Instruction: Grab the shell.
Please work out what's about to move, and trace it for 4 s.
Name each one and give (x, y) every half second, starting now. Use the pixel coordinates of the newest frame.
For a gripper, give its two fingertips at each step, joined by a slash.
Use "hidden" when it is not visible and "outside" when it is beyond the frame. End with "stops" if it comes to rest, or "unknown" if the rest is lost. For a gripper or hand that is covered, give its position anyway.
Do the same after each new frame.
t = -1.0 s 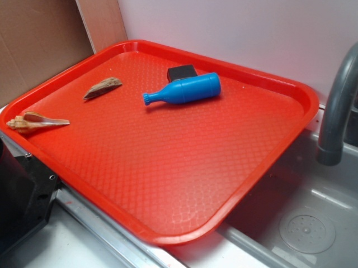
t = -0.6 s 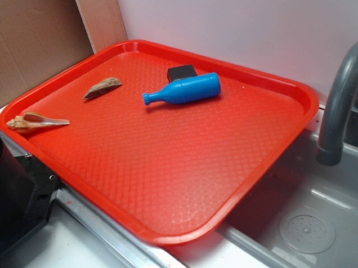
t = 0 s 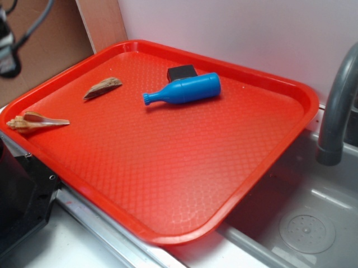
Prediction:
tan spiral seashell: (35, 122) (35, 122) (35, 122) (35, 122) (35, 122) (34, 122) (32, 120) (31, 76) (59, 32)
robot's right gripper: (8, 51)/(19, 70) outside/(9, 90) outside/(10, 90) (3, 89)/(14, 108) (21, 104)/(31, 126) (31, 120)/(43, 142) (30, 125)/(40, 138) (26, 78)/(39, 87) (54, 44)/(72, 52)

